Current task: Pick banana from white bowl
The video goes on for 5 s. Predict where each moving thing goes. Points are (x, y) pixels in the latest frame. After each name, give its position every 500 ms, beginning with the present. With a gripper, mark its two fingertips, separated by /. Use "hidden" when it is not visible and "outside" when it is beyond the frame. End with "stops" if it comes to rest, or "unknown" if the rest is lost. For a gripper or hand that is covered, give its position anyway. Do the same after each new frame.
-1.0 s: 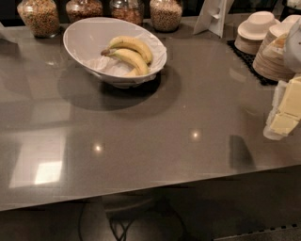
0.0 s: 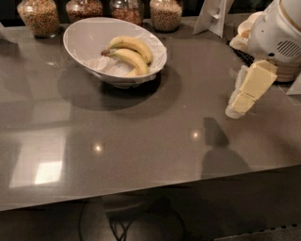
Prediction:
robot gripper with yellow fingers: (231, 115)/(231, 44) (195, 100)/(197, 43) (176, 93)/(179, 40) (161, 87)/(168, 35) (139, 77)/(151, 27) (125, 69)/(142, 22) (127, 63)/(145, 23) (129, 57)/(146, 27) (133, 52)/(142, 35) (127, 59)/(137, 40) (123, 62)/(135, 41)

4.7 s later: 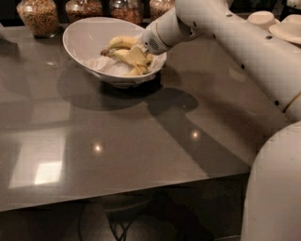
robot gripper with yellow fingers: (125, 61)/(136, 40) (122, 63)/(135, 42) (121, 64)/(135, 43) (123, 64)/(135, 44) (125, 64)/(135, 46) (126, 66)/(136, 48) (127, 66)/(136, 50) (129, 66)/(137, 51) (130, 65)/(137, 52) (131, 66)/(137, 54) (133, 60)/(139, 47)

